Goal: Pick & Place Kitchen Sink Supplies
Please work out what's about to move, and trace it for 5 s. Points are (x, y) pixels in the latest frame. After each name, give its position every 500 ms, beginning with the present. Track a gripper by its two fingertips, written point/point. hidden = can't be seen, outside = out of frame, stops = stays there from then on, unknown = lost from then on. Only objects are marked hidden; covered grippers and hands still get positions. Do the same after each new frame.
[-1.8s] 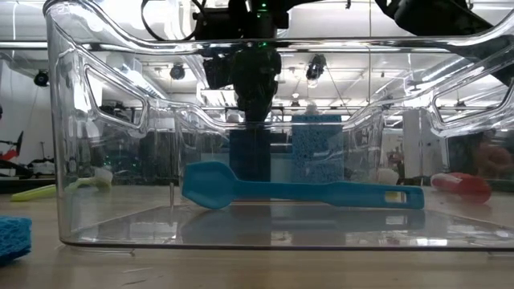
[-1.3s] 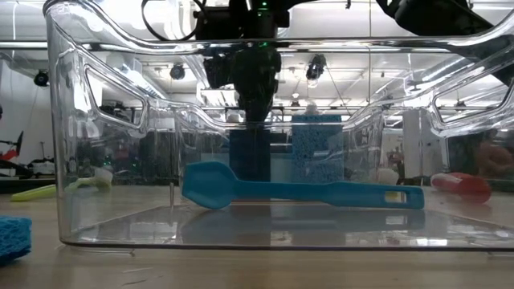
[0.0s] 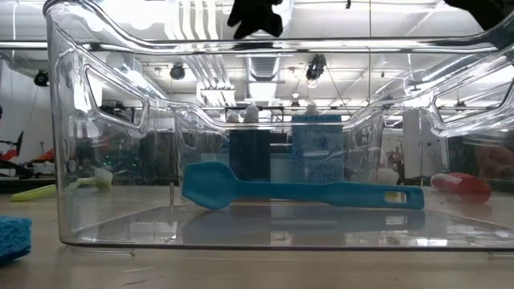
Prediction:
robot's left gripper: outside outside outside (49, 19)/outside (1, 83)/outside outside outside outside outside outside outside
robot's right gripper: (231, 26)/(236, 38) outside outside outside stops

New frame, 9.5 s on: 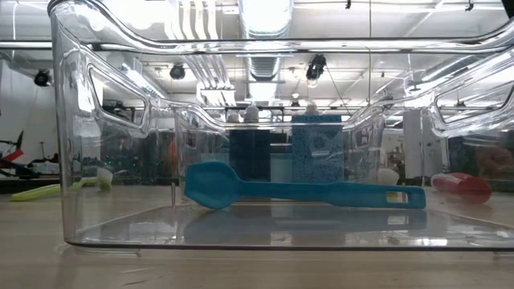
light blue sponge: hidden hidden hidden hidden (249, 18) (249, 54) (245, 87) (241, 112) (242, 134) (245, 145) (248, 154)
robot's right gripper: outside outside outside outside outside (248, 32)/(249, 36) (246, 72)/(247, 74) (240, 88)/(241, 89) (238, 113)/(238, 114) (244, 130)/(244, 131) (244, 133)/(244, 134)

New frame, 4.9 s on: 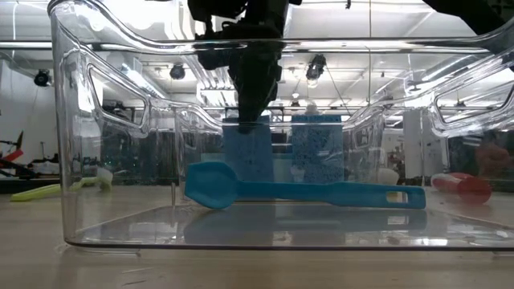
robot's right gripper: (244, 133)/(245, 134) (245, 133)/(246, 135) (247, 133)/(248, 136) (245, 129)/(247, 132) (244, 114)/(246, 120) (235, 77)/(238, 87) (231, 39)/(238, 51) (273, 25)/(284, 36) (297, 21)/(310, 30) (342, 56)/(355, 60) (363, 99)/(377, 103)

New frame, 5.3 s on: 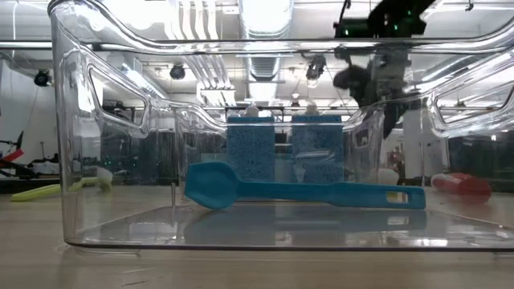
yellow-green dish brush: (389, 185) (389, 185) (389, 185) (389, 184) (389, 182) (386, 162) (386, 118) (376, 60) (375, 22) hidden hidden
robot's right gripper: (365, 133)/(379, 137) (361, 164)/(377, 170) (359, 177)/(374, 184) (359, 183)/(370, 188) (362, 184)/(366, 186) (356, 163)/(360, 166) (365, 121)/(368, 124) (350, 50)/(352, 54) outside outside outside

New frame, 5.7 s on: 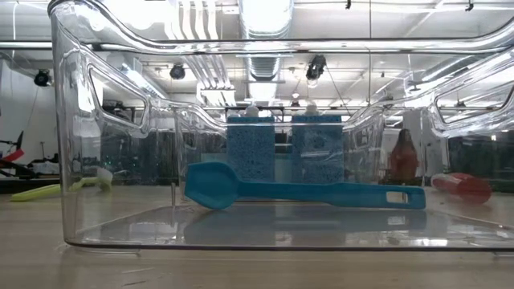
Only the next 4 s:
light blue sponge: (251, 155) (251, 155) (251, 155) (251, 155) (251, 155) (251, 155) (254, 155) (257, 155) (261, 155)
yellow-green dish brush: hidden hidden (209, 0) (265, 79) (309, 144) (307, 156) (307, 168) (308, 179) (309, 191)
robot's right gripper: outside outside outside (310, 70)/(311, 79) (322, 155)/(322, 159) (321, 168)/(321, 171) (321, 168)/(322, 171) (336, 174)/(337, 180) (290, 108)/(294, 120)

